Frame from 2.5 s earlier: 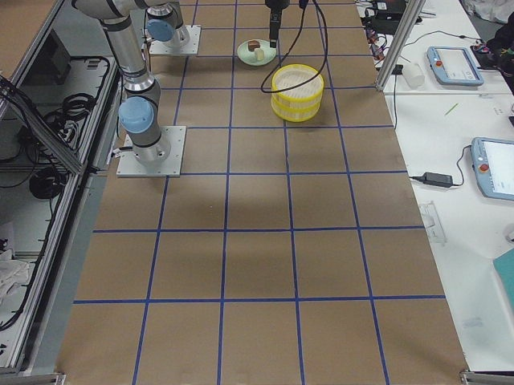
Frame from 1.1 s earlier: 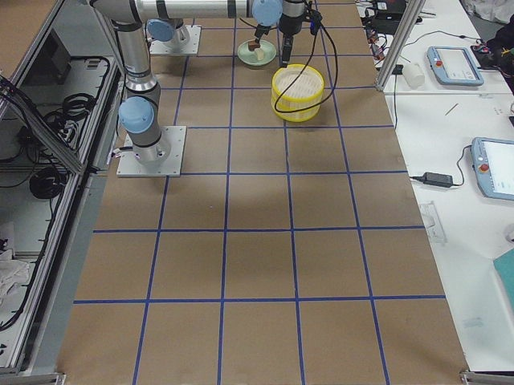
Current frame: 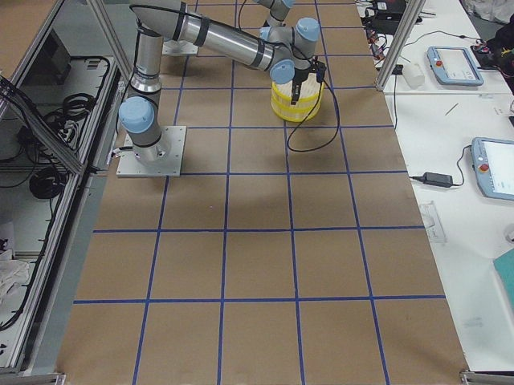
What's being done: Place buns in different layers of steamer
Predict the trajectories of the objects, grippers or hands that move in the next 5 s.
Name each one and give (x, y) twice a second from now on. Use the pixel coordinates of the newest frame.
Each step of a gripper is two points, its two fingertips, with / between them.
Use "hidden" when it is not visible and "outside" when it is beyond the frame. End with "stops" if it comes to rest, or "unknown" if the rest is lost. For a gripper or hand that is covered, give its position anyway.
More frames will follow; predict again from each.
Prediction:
yellow steamer layer: (297, 85) (298, 90) (299, 94) (299, 103) (300, 112) (300, 121) (300, 114) (300, 105) (299, 96) (297, 86) (296, 82)
robot's left gripper: (261, 51)/(255, 56) (262, 52)/(259, 54) (272, 45)/(271, 46) (283, 41)/(283, 42) (290, 62)/(289, 62) (291, 84)/(290, 84) (294, 82)/(291, 87) (293, 65)/(288, 74) (287, 39)/(279, 49) (276, 28)/(267, 36) (266, 31)/(256, 38)
robot's right gripper: (294, 96)/(293, 105) (295, 100)/(294, 101) (299, 103)/(299, 105) (302, 124)/(302, 125) (302, 136)/(303, 137) (302, 136)/(302, 138) (302, 136)/(302, 137) (302, 131)/(302, 132) (301, 106)/(301, 108) (295, 94)/(294, 95) (293, 96)/(293, 98)

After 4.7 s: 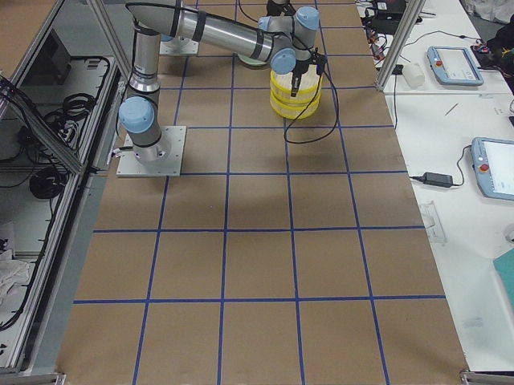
robot's left gripper: (271, 28)/(262, 36) (263, 33)/(254, 40) (260, 37)/(251, 44) (259, 41)/(251, 47) (256, 45)/(252, 48) (258, 45)/(257, 45) (271, 39)/(270, 40) (278, 33)/(278, 34) (289, 37)/(288, 37) (297, 54)/(297, 54) (300, 67)/(300, 68)
robot's right gripper: (294, 95)/(293, 96) (294, 97)/(294, 98) (296, 97)/(296, 98) (296, 100)/(296, 101) (296, 99)/(296, 101) (296, 99)/(295, 101) (295, 100)/(295, 101) (296, 94)/(296, 101) (299, 64)/(297, 80) (291, 45)/(287, 61) (284, 45)/(281, 62)

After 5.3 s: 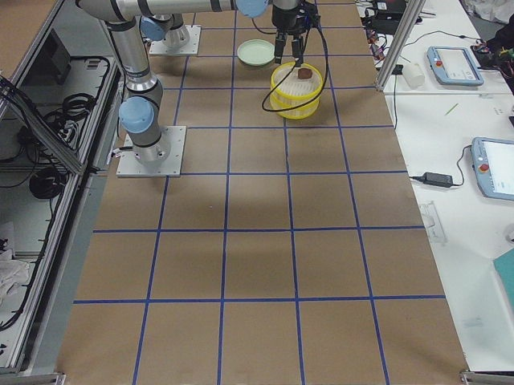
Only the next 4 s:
robot's left gripper: (302, 65)/(300, 68) (302, 56)/(299, 61) (289, 28)/(286, 39) outside/(276, 8) outside/(270, 0) stops

